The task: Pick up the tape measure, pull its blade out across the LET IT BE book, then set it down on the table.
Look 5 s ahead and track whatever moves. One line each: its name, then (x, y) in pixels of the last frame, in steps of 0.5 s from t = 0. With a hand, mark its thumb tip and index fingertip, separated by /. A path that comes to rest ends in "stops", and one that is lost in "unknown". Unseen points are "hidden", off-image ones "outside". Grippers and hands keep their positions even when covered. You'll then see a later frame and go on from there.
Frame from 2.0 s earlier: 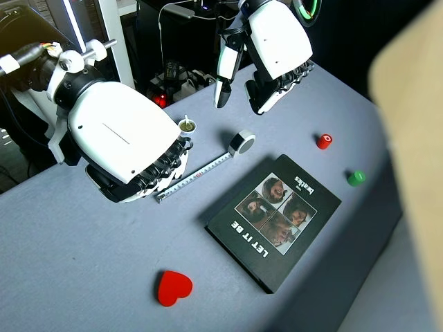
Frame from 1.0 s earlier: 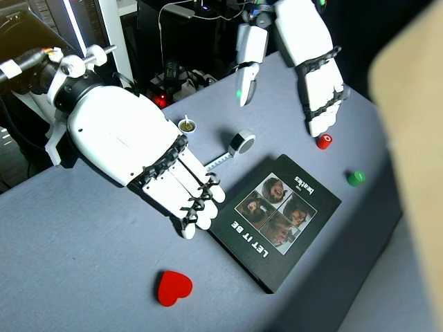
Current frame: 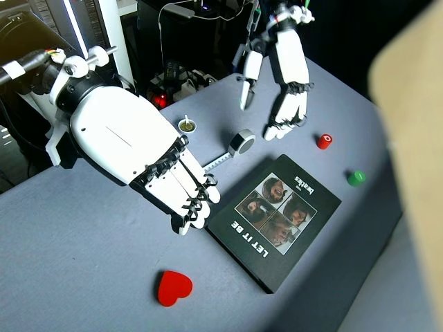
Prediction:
silver tape measure: (241, 143) (241, 143) (241, 143) (241, 143) (240, 142) (239, 142) (238, 142) (237, 141) (254, 138) (307, 133) (324, 128)
left robot hand: (176, 154)/(216, 199) (176, 154)/(215, 199) (176, 154)/(215, 199) (176, 154)/(215, 198) (176, 153)/(215, 198) (176, 153)/(215, 197) (176, 153)/(215, 197) (177, 153)/(215, 196) (188, 152)/(224, 191) (221, 166)/(249, 194) (261, 172)/(289, 194)
right robot hand: (244, 108)/(267, 137) (249, 116)/(273, 140) (239, 121)/(261, 145) (233, 125)/(253, 149) (231, 129)/(250, 152) (231, 132)/(248, 155) (229, 136)/(246, 159) (231, 136)/(242, 154) (246, 131)/(258, 153) (298, 127)/(313, 150) (312, 123)/(329, 146)

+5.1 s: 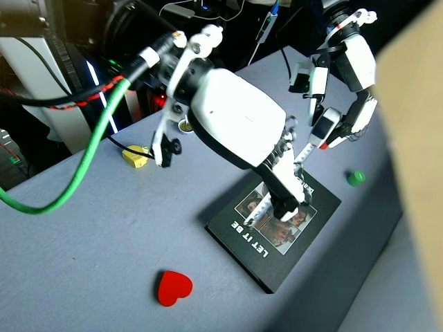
silver tape measure: (325, 127) (329, 125) (333, 124) (333, 125) (331, 126) (330, 126) (329, 127) stops
left robot hand: (269, 173)/(298, 194) (283, 181)/(315, 203) (298, 189)/(332, 213) (300, 196)/(333, 221) (298, 203)/(331, 229) (297, 203)/(328, 229) (294, 207)/(314, 224) (290, 212)/(299, 219) (289, 213)/(297, 220) (291, 209)/(310, 224) (293, 206)/(328, 232)
right robot hand: (312, 122)/(330, 145) (314, 122)/(335, 144) (317, 122)/(339, 142) (316, 122)/(338, 142) (315, 123)/(336, 143) (314, 123)/(335, 144) stops

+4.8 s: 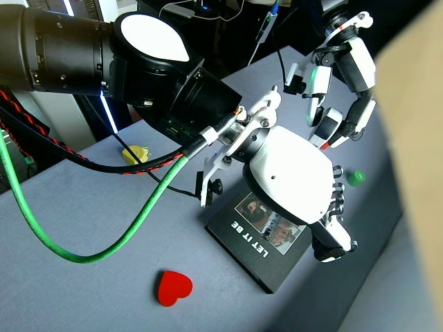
left robot hand: (295, 204)/(330, 229) (291, 209)/(326, 237) (286, 203)/(320, 228) (284, 206)/(316, 232) (284, 206)/(316, 232) (284, 207)/(301, 224) (281, 210)/(288, 216) (278, 223)/(285, 230) (273, 238)/(281, 245) (266, 259)/(274, 266) (257, 286)/(266, 294)

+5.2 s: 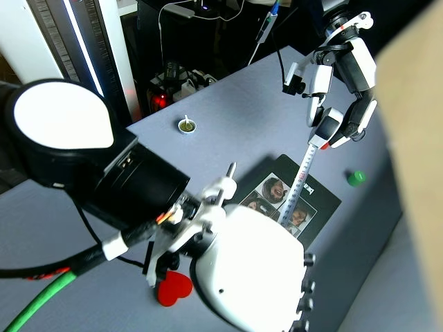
silver tape measure: (327, 127) (326, 128) (325, 128) (324, 129) (323, 133) (323, 137) (322, 140) (319, 143) (317, 147) stops
left robot hand: (254, 297)/(263, 306) (252, 292)/(273, 305) (251, 286)/(284, 305) (249, 280)/(294, 304) (237, 250)/(282, 275) (225, 219)/(271, 246) (218, 197)/(266, 227) (218, 188)/(273, 222) (218, 180)/(280, 218) (218, 180)/(278, 218) (217, 180)/(276, 217)
right robot hand: (310, 124)/(332, 145) (310, 125)/(331, 145) (309, 125)/(330, 146) (309, 125)/(330, 146) (310, 128)/(328, 149) (310, 132)/(326, 152) (310, 135)/(324, 155) (308, 138)/(321, 158) (305, 142)/(318, 161) stops

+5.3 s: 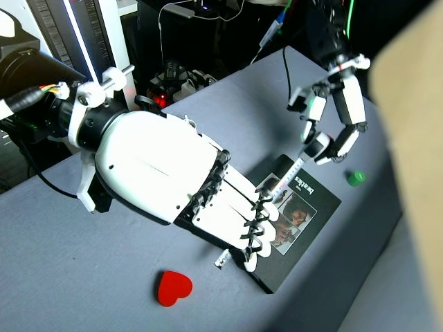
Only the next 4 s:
silver tape measure: (316, 147) (296, 129) (280, 124) (278, 133) (279, 140) (282, 147) stops
left robot hand: (217, 180)/(275, 217) (218, 176)/(273, 211) (217, 172)/(271, 206) (216, 172)/(269, 205) (216, 171)/(268, 204) (215, 171)/(267, 203) (203, 167)/(243, 186) (195, 165)/(221, 175) (192, 166)/(210, 173)
right robot hand: (305, 140)/(318, 162) (286, 123)/(299, 144) (270, 119)/(282, 139) (267, 128)/(281, 146) (278, 131)/(300, 150) (304, 127)/(344, 152) (283, 129)/(313, 140) (266, 130)/(287, 129) (260, 129)/(276, 122)

